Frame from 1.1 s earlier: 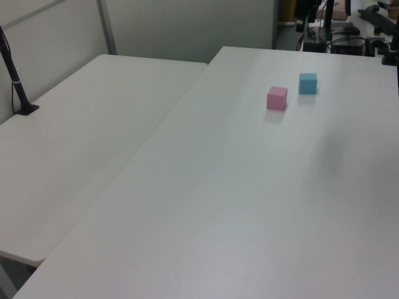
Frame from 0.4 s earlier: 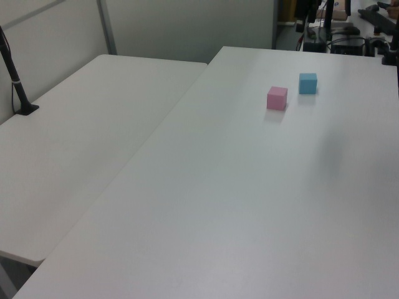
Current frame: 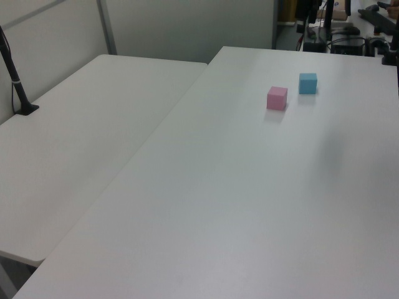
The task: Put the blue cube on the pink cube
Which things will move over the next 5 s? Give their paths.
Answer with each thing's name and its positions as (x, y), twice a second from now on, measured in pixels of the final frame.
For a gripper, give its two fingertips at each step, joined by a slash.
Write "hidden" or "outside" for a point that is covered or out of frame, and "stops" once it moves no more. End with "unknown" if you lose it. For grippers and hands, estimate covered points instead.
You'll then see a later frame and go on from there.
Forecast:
blue cube: (308, 83) (308, 83) (308, 83) (308, 83) (308, 83) (302, 81) (289, 77) (276, 80) (275, 83) stops
gripper: (312, 24)/(301, 33) (322, 23)/(321, 33) (323, 41)/(326, 51) (317, 65)/(317, 75) (311, 74)/(310, 85) (308, 78)/(308, 86) (291, 72)/(289, 79) (277, 76)/(274, 83) (277, 78)/(274, 85) (281, 78)/(277, 87) (285, 60)/(276, 72)

